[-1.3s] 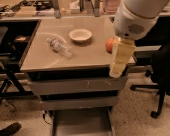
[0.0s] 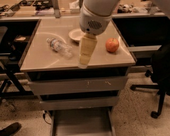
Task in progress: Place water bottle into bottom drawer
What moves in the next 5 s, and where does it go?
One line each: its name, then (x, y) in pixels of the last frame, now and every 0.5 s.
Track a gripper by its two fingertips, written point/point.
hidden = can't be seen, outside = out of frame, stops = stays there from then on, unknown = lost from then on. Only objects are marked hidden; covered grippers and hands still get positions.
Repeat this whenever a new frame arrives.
robot gripper with yellow fingers: (82, 67)/(89, 27) (71, 58)/(77, 25) (67, 56)/(73, 27) (63, 57)/(69, 30) (59, 55)/(66, 32) (55, 53)/(63, 33) (51, 52)/(61, 34) (51, 53)/(62, 37) (50, 54)/(63, 40) (53, 54)/(61, 43) (54, 53)/(59, 46)

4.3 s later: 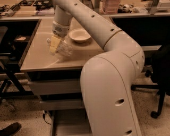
clear plastic water bottle: (60, 47) (58, 48) (57, 48) (58, 48) (60, 49) (65, 59) (70, 69) (73, 76) (79, 91) (80, 98) (82, 111)
robot gripper with yellow fingers: (52, 54)/(62, 42) (54, 53)/(60, 45) (54, 53)/(58, 48) (55, 53)/(58, 48) (57, 54)/(60, 49) (62, 64)/(65, 58) (67, 74)/(70, 68) (70, 81)/(74, 75) (75, 97)/(79, 91) (75, 103)/(80, 97) (77, 116)/(82, 111)

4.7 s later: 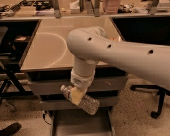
clear plastic water bottle: (80, 100) (83, 117) (84, 123) (84, 124) (87, 125) (87, 126) (86, 127) (84, 129) (83, 131) (79, 131) (76, 131)
robot gripper with yellow fingers: (75, 105)/(80, 99) (78, 122)/(83, 117) (78, 128)/(84, 123) (79, 128)/(85, 124) (83, 128)/(88, 125) (83, 129)/(89, 126) (82, 130)/(88, 128) (81, 132)/(86, 130) (79, 134)/(84, 133) (76, 134)/(81, 133) (73, 134)/(78, 133)

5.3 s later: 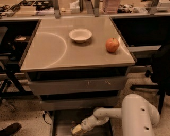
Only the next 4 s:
robot gripper with yellow fingers: (73, 134)/(77, 133) (73, 134)/(77, 133) (73, 133)/(77, 133) (72, 131)/(76, 131) stops

